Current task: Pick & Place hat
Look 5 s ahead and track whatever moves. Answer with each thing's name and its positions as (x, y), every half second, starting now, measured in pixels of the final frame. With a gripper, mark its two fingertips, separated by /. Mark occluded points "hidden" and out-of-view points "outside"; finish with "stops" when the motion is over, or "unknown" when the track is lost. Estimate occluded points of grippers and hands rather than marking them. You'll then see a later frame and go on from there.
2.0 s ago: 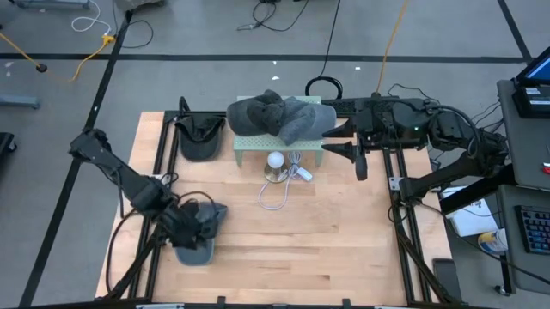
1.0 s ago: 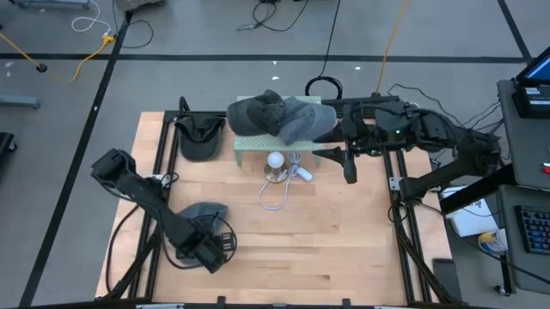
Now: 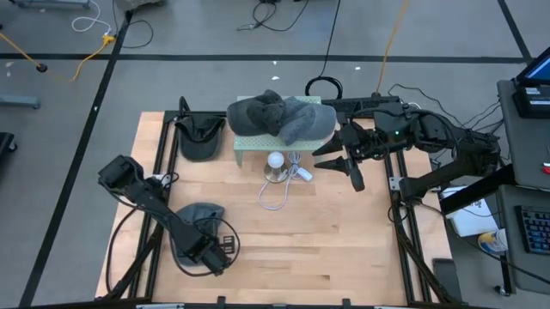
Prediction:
blue-gray baseball cap: (197, 233) (209, 215) (218, 182) (209, 157) (201, 142) (219, 117) (243, 90) (272, 74) (287, 73) (292, 78) (297, 83)
robot's left gripper: (212, 249)/(212, 249) (221, 232)/(221, 232) (227, 204)/(228, 204) (217, 182)/(217, 182) (212, 173)/(212, 173) (230, 154)/(230, 154) (248, 126)/(248, 127) (284, 117)/(284, 118) (300, 117)/(300, 117) (301, 118)/(301, 118) (308, 134)/(308, 140)
robot's right gripper: (315, 166)/(313, 156) (316, 170)/(314, 160) (320, 177)/(321, 160) (311, 171)/(315, 160) (287, 176)/(287, 172) (303, 152)/(297, 152) (312, 136)/(302, 138) (325, 122)/(310, 125) (337, 112)/(318, 115) (323, 113)/(320, 113) (331, 108)/(331, 108)

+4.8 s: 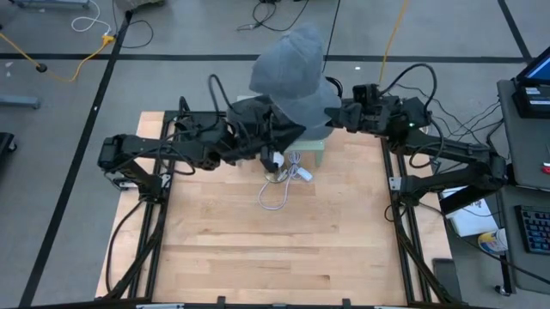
blue-gray baseball cap: (295, 81) (300, 87) (307, 86) (317, 80) (323, 81) (325, 83) (319, 94) (313, 108) (311, 113) (310, 114) (312, 119)
robot's left gripper: (305, 123)/(305, 127) (309, 148)/(309, 154) (309, 170)/(308, 177) (307, 185)/(306, 192) (307, 188)/(305, 194) (300, 142)/(301, 145) (287, 108)/(287, 107) (276, 95)/(276, 92) (281, 100)/(281, 99) (290, 108)/(289, 107) (290, 104)/(290, 104)
robot's right gripper: (325, 111)/(325, 111) (335, 111)/(335, 111) (337, 111)/(337, 111) (345, 94)/(345, 94) (348, 101)/(348, 101) (348, 103)/(348, 103) (344, 108)/(344, 108) (341, 123)/(341, 123) (339, 129)/(338, 129) stops

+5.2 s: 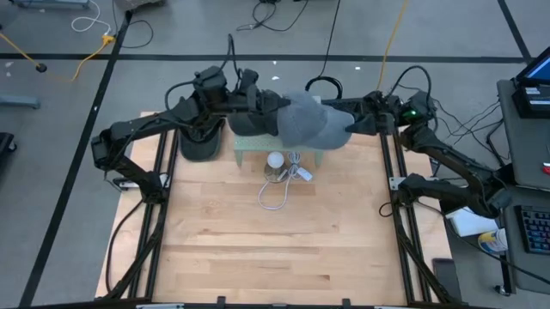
blue-gray baseball cap: (313, 121) (271, 104) (304, 99) (306, 96) (312, 109) (314, 114) (311, 116) (307, 117) stops
robot's left gripper: (289, 102)/(289, 102) (283, 81)/(282, 81) (295, 69)/(295, 69) (321, 73)/(321, 73) (321, 91)/(321, 91) (310, 100)/(310, 100) (296, 103)/(296, 103) (282, 112)/(282, 112) (279, 111)/(281, 111) (277, 112)/(284, 111) (269, 102)/(277, 100)
robot's right gripper: (345, 129)/(341, 129) (369, 141)/(361, 140) (379, 141)/(370, 140) (379, 142)/(370, 140) (380, 146)/(371, 143) (380, 146)/(371, 143) (378, 145)/(369, 143) (371, 146)/(363, 145) (364, 151)/(358, 150) stops

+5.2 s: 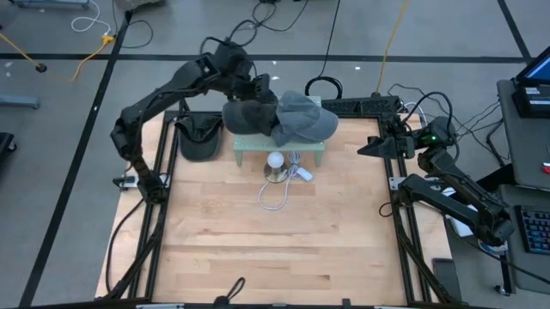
robot's left gripper: (265, 96)/(272, 95) (236, 104)/(242, 104) (210, 123)/(218, 128) (212, 130)/(220, 136) (201, 153)/(209, 159) (199, 163)/(212, 171) (200, 160)/(213, 165) (202, 153)/(214, 159) (197, 148)/(210, 152) (195, 145)/(207, 149) (197, 146)/(200, 148)
robot's right gripper: (365, 153)/(358, 152) (364, 151)/(357, 150) (363, 147)/(357, 146) (363, 146)/(356, 145) (363, 146)/(356, 145) (362, 142)/(356, 141) (360, 140)/(354, 139) (358, 141)/(352, 138) stops

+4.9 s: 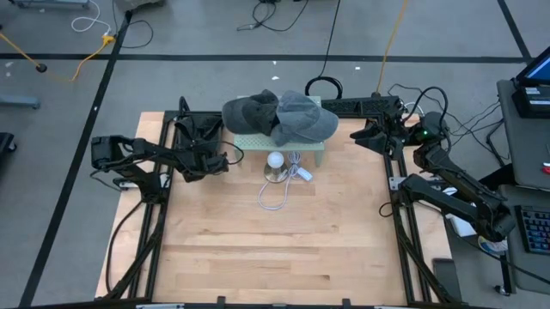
black baseball cap: (200, 137) (200, 137) (201, 139) (202, 142) (202, 142) (202, 142) (202, 142) (202, 142) (203, 141) (206, 138) (201, 121)
robot's left gripper: (195, 146)/(202, 148) (198, 147)/(199, 148) (209, 156)/(213, 158) (214, 159)/(217, 161) (194, 167)/(197, 169) (186, 163)/(189, 163) (180, 161)/(187, 160) (182, 157)/(192, 156) (188, 156)/(197, 153) (192, 151)/(193, 151) (190, 135)/(191, 135)

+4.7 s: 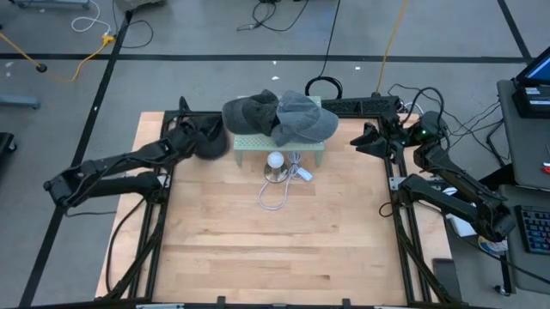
black baseball cap: (206, 136) (197, 111) (191, 81) (194, 62) (215, 71) (255, 91) (305, 95) (324, 107) (342, 118) (361, 130) (354, 166)
robot's left gripper: (193, 145)/(194, 145) (187, 125)/(187, 124) (180, 91)/(180, 90) (178, 79)/(179, 78) (201, 92)/(201, 92) (236, 110)/(236, 110) (274, 115)/(274, 115) (289, 129)/(290, 129) (287, 141)/(292, 145) (279, 146)/(287, 154) (287, 165)/(290, 172)
robot's right gripper: (356, 148)/(351, 143) (355, 149)/(350, 145) (352, 135)/(348, 133) (348, 123)/(345, 123) (339, 124)/(336, 123) (326, 131)/(324, 127) (330, 135)/(329, 129) (332, 139)/(330, 133) (335, 135)/(335, 135) (361, 140)/(360, 140) (370, 174)/(370, 174)

